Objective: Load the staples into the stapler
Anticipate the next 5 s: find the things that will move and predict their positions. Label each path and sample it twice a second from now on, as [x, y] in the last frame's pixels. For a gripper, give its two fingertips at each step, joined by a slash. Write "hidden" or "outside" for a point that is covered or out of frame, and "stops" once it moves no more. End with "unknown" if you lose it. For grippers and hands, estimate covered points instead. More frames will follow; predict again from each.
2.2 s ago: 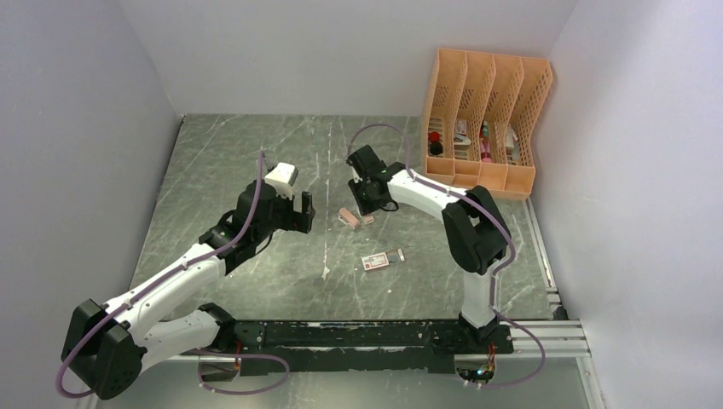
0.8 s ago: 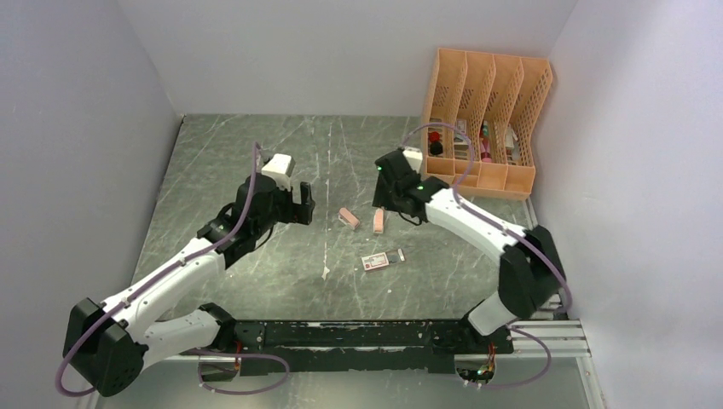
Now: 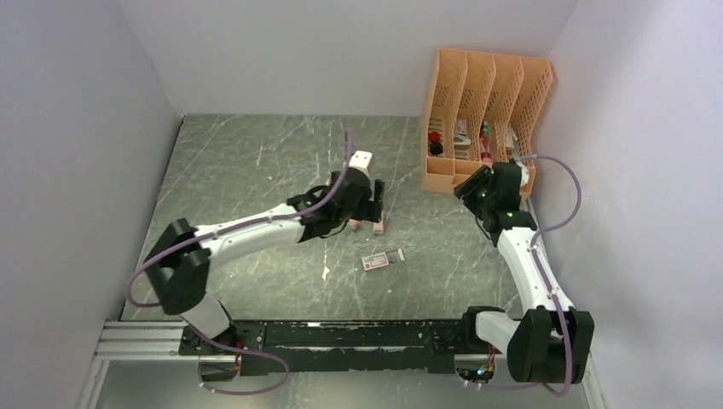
small pink stapler: [378, 220] hidden hidden hidden hidden hidden [375, 194] [334, 201] [323, 206] stops
robot's left gripper: [355, 199]/[382, 205] [364, 221]/[389, 227] [371, 222]/[391, 227] [371, 227]/[387, 232] [372, 226]/[386, 230] [375, 225]/[384, 228] [374, 199]/[383, 203] [323, 202]/[331, 210] [316, 208]/[324, 216] stops
robot's right gripper: [456, 188]/[469, 200] [457, 191]/[469, 204] [453, 194]/[465, 206] [452, 194]/[463, 206] [451, 195]/[463, 207] [451, 195]/[463, 207] [437, 184]/[448, 193] [357, 175]/[367, 177] [334, 185]/[342, 185] [332, 193]/[338, 192] [331, 196]/[336, 195]

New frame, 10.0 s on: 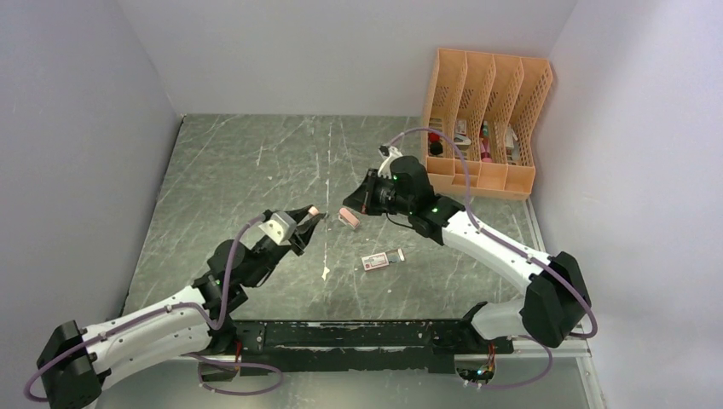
small pink stapler: [313, 215] [312, 217] [326, 235] [343, 275] [349, 279] [354, 282] [352, 276] [343, 263] [335, 256] [331, 263] [330, 268]
robot's left gripper: [315, 206]/[322, 212] [310, 209]/[317, 215] [324, 229]/[329, 237] [342, 273]/[342, 284] [350, 286]/[346, 297] [352, 288]/[348, 297] [343, 286]/[342, 296] [337, 258]/[340, 267] [327, 249]/[330, 258] [327, 259]/[330, 268] [324, 263]/[326, 273]
robot's right gripper: [345, 201]/[345, 201] [350, 199]/[350, 199] [362, 196]/[362, 196] [381, 186]/[381, 186] [388, 189]/[388, 189] [389, 189]/[389, 189] [388, 193]/[388, 193] [383, 197]/[383, 197] [362, 211]/[368, 202] [347, 243]/[348, 221] [338, 271]/[334, 250]

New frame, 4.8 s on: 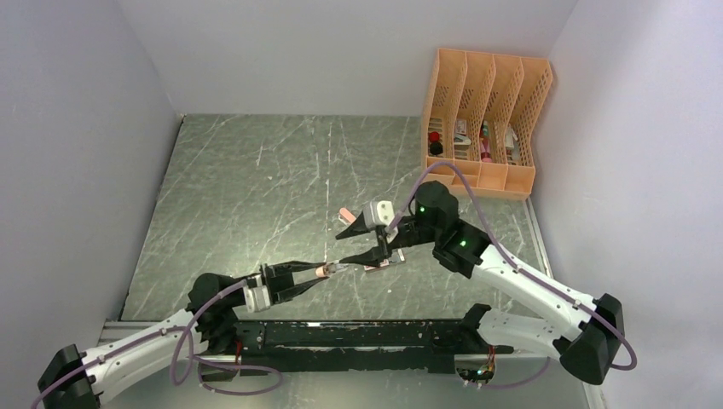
small pink stapler: [330, 269] [329, 267] [329, 267] [329, 267] [330, 266] [334, 263] [333, 263] [321, 265] [315, 265] [309, 264] [301, 262]
robot's left gripper: [326, 264]/[328, 274] [324, 262]/[326, 272] [325, 263]/[327, 273] [325, 262]/[327, 272] [326, 263]/[328, 273] [322, 245]/[331, 284] [289, 195]/[315, 232] [252, 175]/[284, 189] [251, 180]/[283, 190] [262, 179]/[295, 188] [262, 179]/[295, 188]
robot's right gripper: [339, 261]/[335, 239] [339, 274]/[336, 256] [341, 266]/[340, 255] [341, 268]/[339, 255] [340, 264]/[340, 262] [342, 260]/[342, 257] [343, 268]/[343, 265] [337, 270]/[337, 268] [333, 269]/[333, 267] [326, 266]/[326, 264] [316, 264]/[316, 262]

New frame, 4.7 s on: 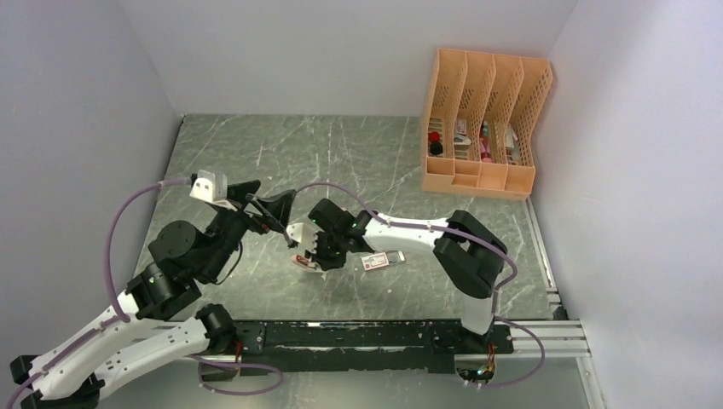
robot's left gripper: [261, 179]/[294, 188] [264, 179]/[297, 188] [266, 180]/[299, 189] [278, 180]/[310, 192] [286, 180]/[319, 193] [283, 180]/[316, 194] [279, 181]/[311, 194] stops
robot's right gripper: [324, 267]/[324, 265] [312, 266]/[312, 263] [311, 271]/[313, 259] [317, 255]/[323, 239] [345, 209]/[357, 198] [338, 215]/[348, 205] [342, 209]/[348, 204] [348, 208]/[358, 205] [337, 206]/[358, 196] [328, 210]/[344, 194] [336, 208]/[353, 191]

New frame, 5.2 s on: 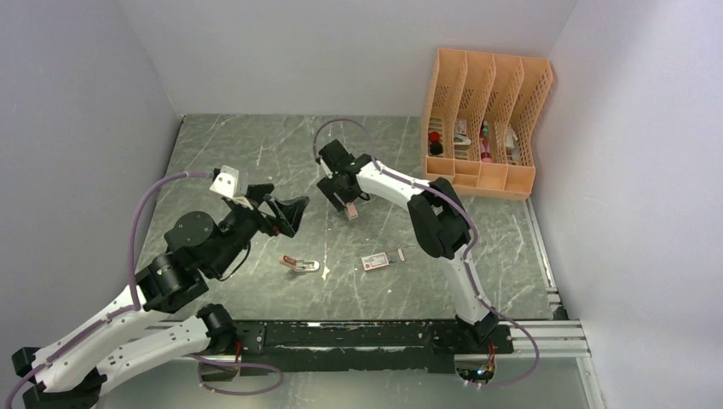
small pink stapler: [351, 209] [359, 208] [363, 207] [363, 207] [363, 207] [362, 208] [359, 211] [347, 223] [337, 233] stops
robot's left gripper: [275, 183]/[307, 195] [277, 184]/[310, 196] [277, 184]/[310, 196] [277, 184]/[311, 196] [277, 181]/[311, 193] [278, 181]/[312, 193] [279, 181]/[312, 194] [263, 179]/[298, 190] [273, 184]/[307, 200] [330, 195]/[351, 225] [330, 200]/[337, 231]
robot's right gripper: [342, 206]/[360, 191] [361, 201]/[382, 191] [371, 198]/[393, 192] [358, 182]/[373, 168] [356, 216]/[366, 198] [362, 220]/[370, 204] [361, 218]/[364, 212] [340, 237]/[343, 228] [346, 229]/[354, 215] [385, 193]/[401, 188] [389, 197]/[405, 193]

